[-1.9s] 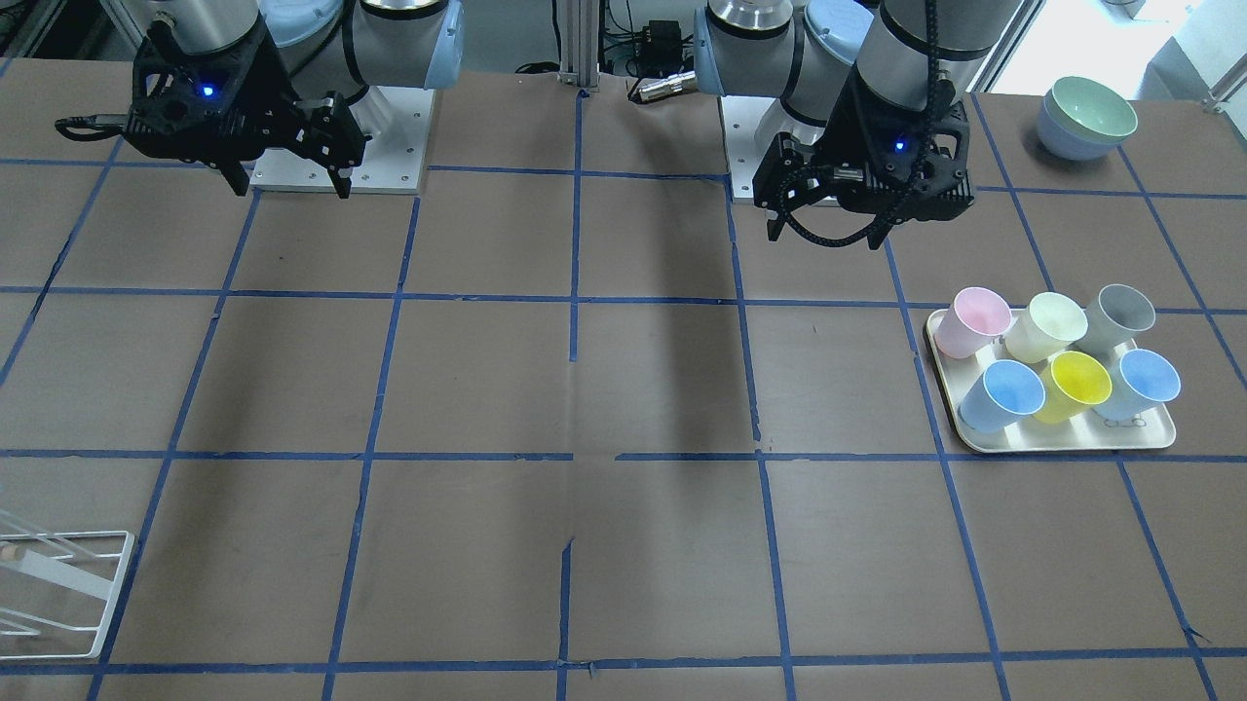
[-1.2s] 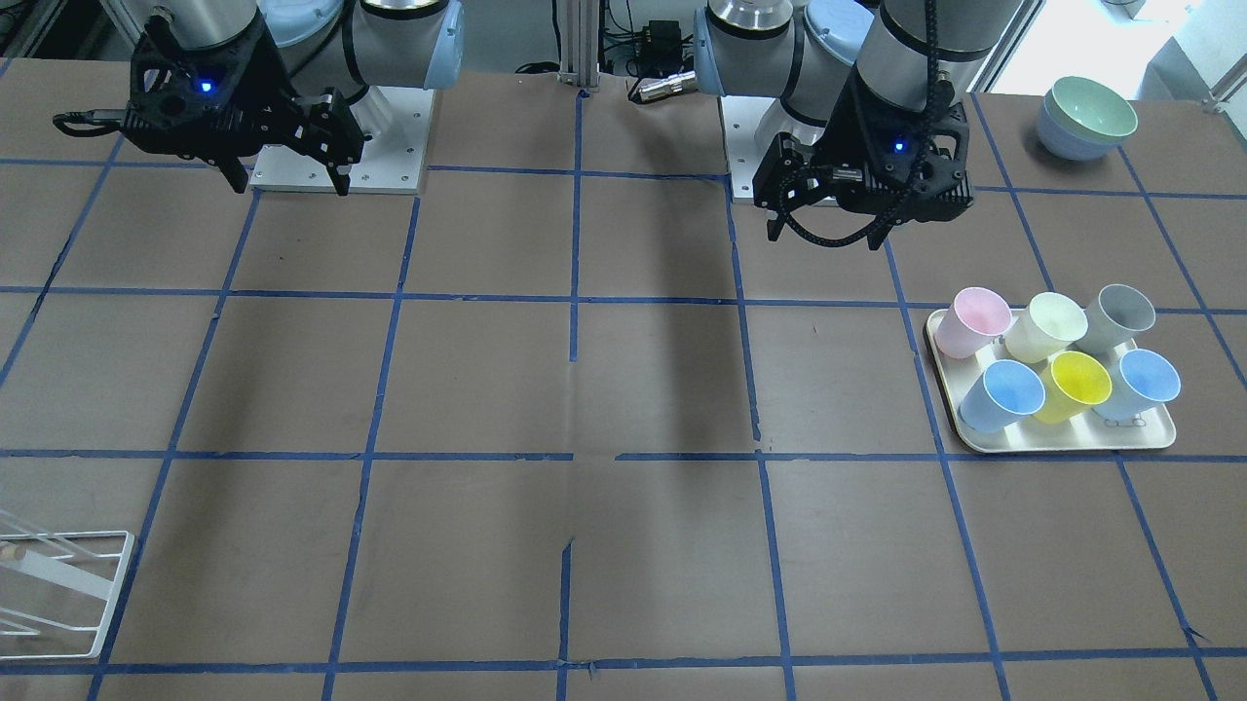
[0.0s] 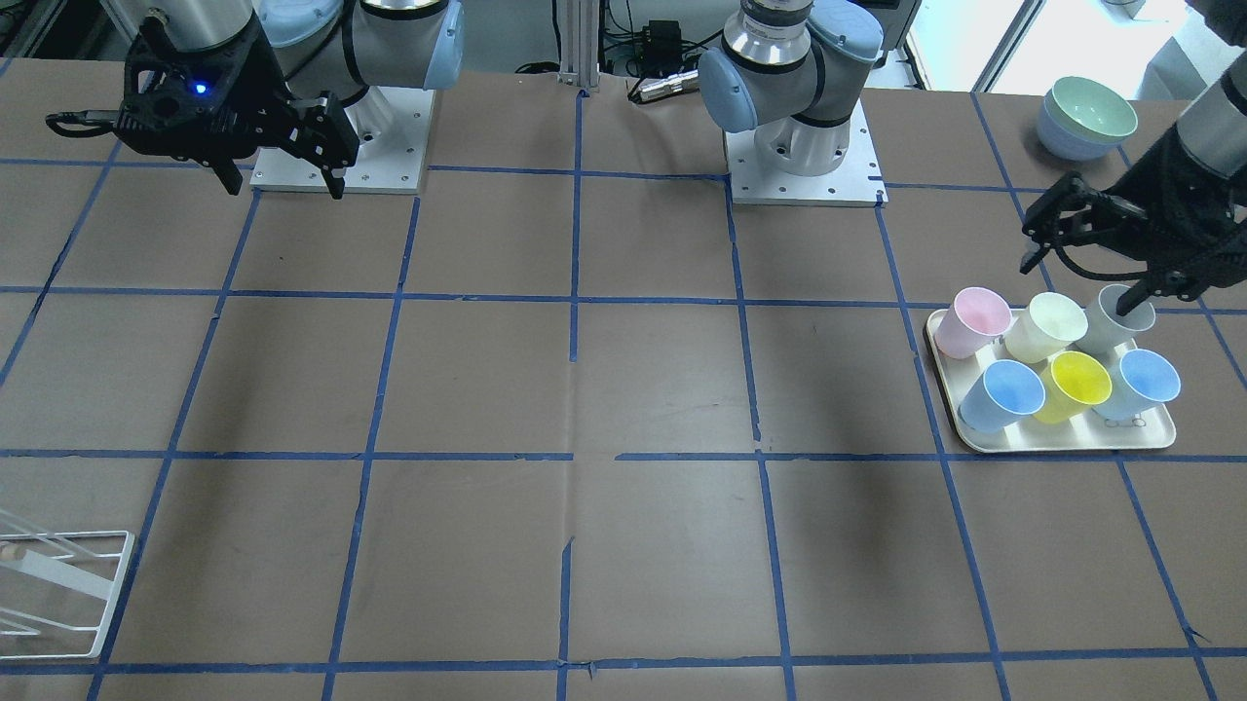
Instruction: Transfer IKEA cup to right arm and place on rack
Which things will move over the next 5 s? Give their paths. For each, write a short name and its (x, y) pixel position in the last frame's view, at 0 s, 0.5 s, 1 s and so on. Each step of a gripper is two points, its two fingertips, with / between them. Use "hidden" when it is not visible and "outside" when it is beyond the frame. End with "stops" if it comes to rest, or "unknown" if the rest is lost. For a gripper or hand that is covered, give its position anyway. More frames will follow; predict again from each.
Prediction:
yellow plastic cup: (1072, 386) (1072, 386) (1072, 386) (1072, 386) (1072, 386) (1071, 385) (1070, 384) (1080, 375) (1092, 366) (1038, 322) (898, 235)
robot's left gripper: (1111, 308)/(1023, 271) (1169, 360)/(1089, 319) (1164, 381)/(1094, 344) (1152, 406)/(1086, 371) (1134, 411)/(1072, 377) (1122, 410)/(1071, 381) (1096, 400)/(1086, 395) (1105, 396)/(1103, 395) (1134, 381)/(1132, 380) (1070, 318)/(1068, 316) (926, 242)/(926, 241)
robot's right gripper: (335, 193)/(242, 189) (335, 193)/(242, 189) (335, 193)/(242, 189) (335, 190)/(243, 185) (336, 189)/(243, 184) (335, 189)/(242, 184) (335, 190)/(242, 185) (337, 188)/(243, 183) (347, 182)/(255, 181) (442, 145)/(367, 177) (463, 45)/(439, 116)

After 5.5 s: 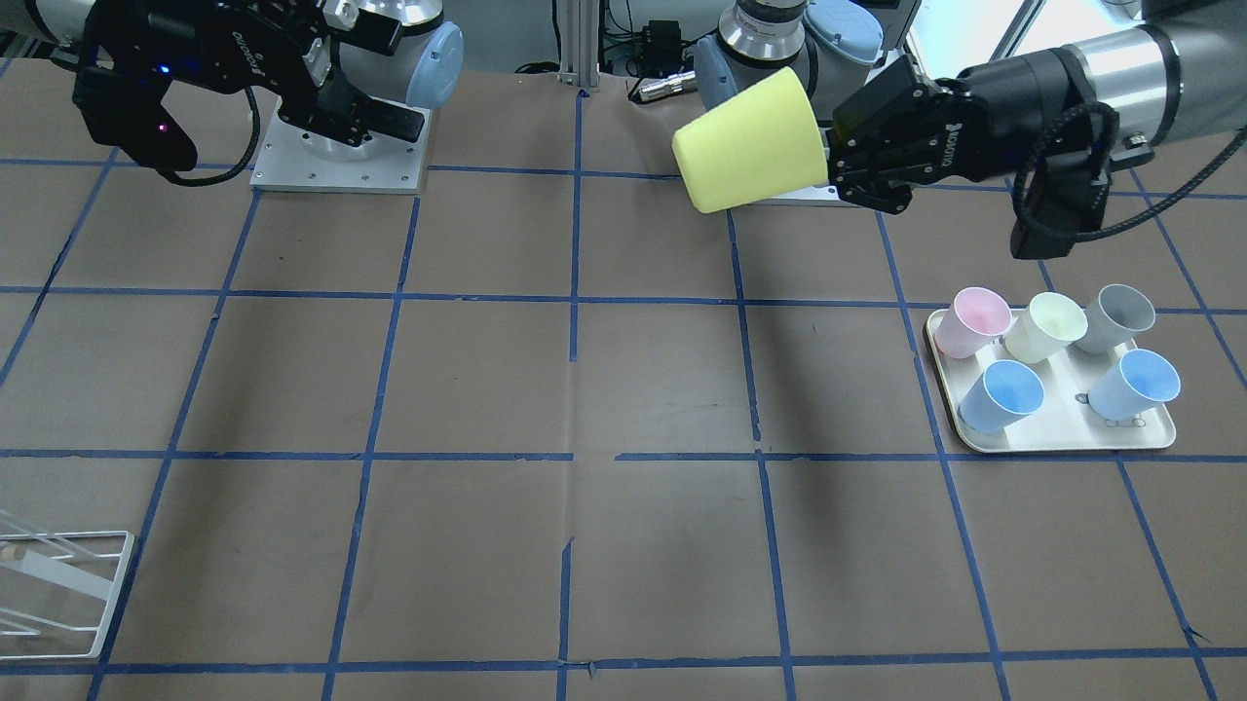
yellow plastic cup: (750, 142) (657, 101) (569, 62) (541, 55) (537, 57) (535, 59) (517, 66) (483, 78) (448, 90) (400, 118) (335, 167)
robot's left gripper: (769, 173)/(768, 171) (656, 128)/(655, 126) (597, 98)/(596, 95) (570, 87)/(569, 85) (564, 88)/(563, 85) (564, 91)/(563, 88) (564, 97)/(564, 94) (564, 98)/(563, 96) (570, 118)/(562, 75) (591, 120)/(572, 38) (652, 176)/(608, 122)
robot's right gripper: (399, 45)/(421, 126) (382, 34)/(423, 130) (398, 39)/(437, 137) (436, 36)/(477, 125) (455, 14)/(497, 103) (484, 2)/(521, 88) (495, 12)/(526, 83) (497, 23)/(524, 83) (437, 39)/(471, 98) (331, 89)/(373, 143) (317, 134)/(312, 170)

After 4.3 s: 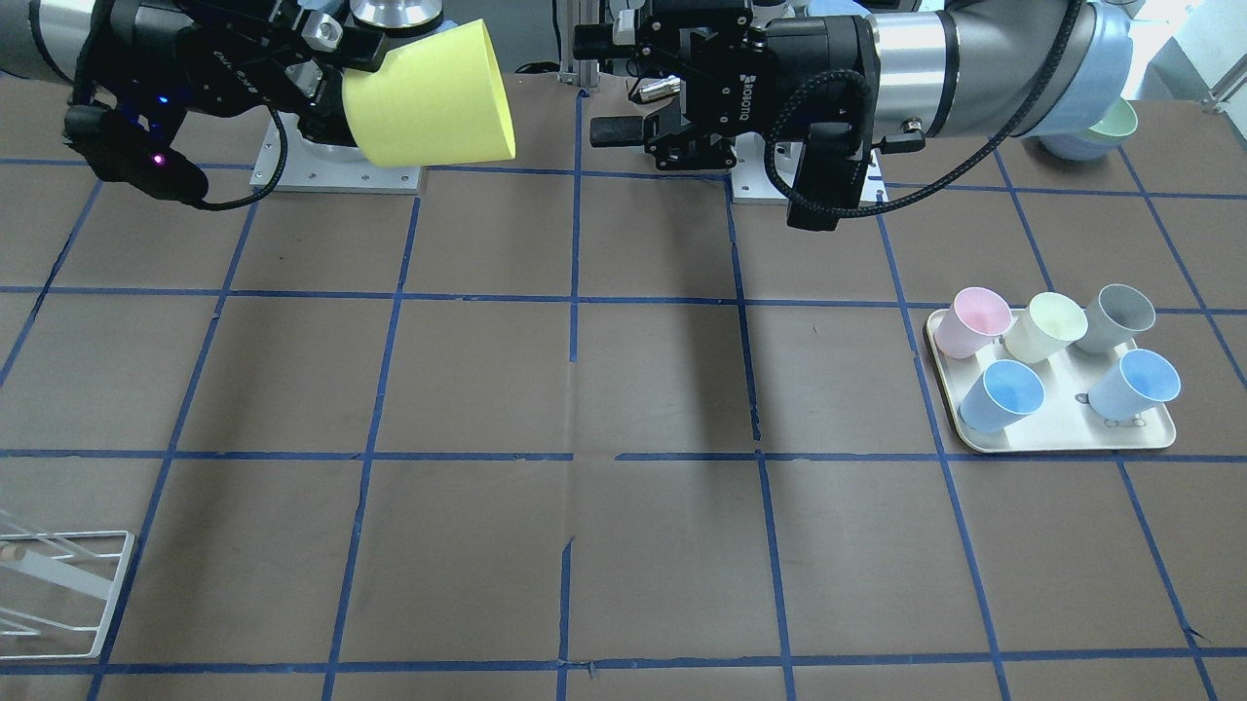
yellow plastic cup: (429, 97) (363, 146) (295, 194) (190, 250) (85, 306) (31, 360) (15, 414) (1, 464) (9, 475) (17, 485) (26, 495)
robot's left gripper: (584, 126)/(569, 48) (616, 140)/(584, 70) (724, 224)/(663, 190) (843, 262)/(761, 252) (895, 273)/(805, 274) (913, 282)/(819, 287) (901, 264)/(810, 268) stops
robot's right gripper: (380, 62)/(420, 120) (319, 116)/(340, 163) (288, 158)/(259, 181) (171, 188)/(109, 196) (76, 255)/(3, 257) outside outside outside outside outside (19, 471)/outside

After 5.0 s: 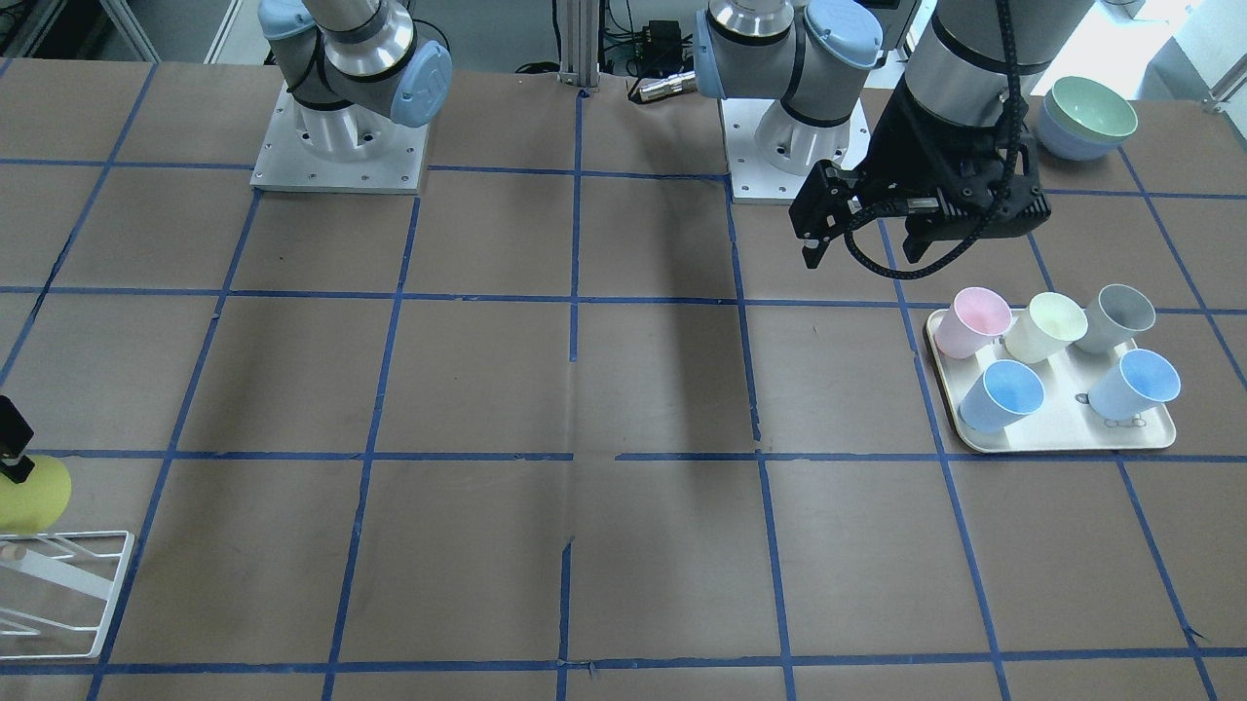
robot's right gripper: (18, 471)/outside (32, 476)/outside (32, 479)/outside (22, 456)/outside (74, 349)/outside (191, 279)/(100, 270) (293, 263)/(200, 255) (314, 253)/(220, 248) (337, 239)/(242, 238) stops

